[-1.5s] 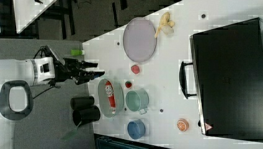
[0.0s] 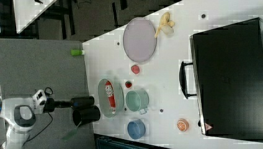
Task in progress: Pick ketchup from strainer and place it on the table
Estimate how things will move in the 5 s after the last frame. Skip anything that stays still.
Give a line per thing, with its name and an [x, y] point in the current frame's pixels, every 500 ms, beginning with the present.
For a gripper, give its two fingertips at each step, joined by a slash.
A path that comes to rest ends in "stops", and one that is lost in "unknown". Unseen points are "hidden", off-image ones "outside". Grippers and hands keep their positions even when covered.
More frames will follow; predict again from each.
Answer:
red ketchup bottle: [110, 96] [110, 96] [110, 96] [110, 96] [103, 97] [86, 96] [78, 88] [90, 74] [124, 59] [134, 62] [139, 67]
black two-finger gripper: [76, 103]/[80, 105] [91, 102]/[95, 103] [106, 100]/[110, 101] [109, 98]/[112, 98] [104, 96]/[107, 97] [89, 96]/[93, 97] [82, 88]/[85, 89] [94, 76]/[98, 77] [129, 62]/[132, 64] [138, 64]/[142, 65] [143, 69]/[147, 70]

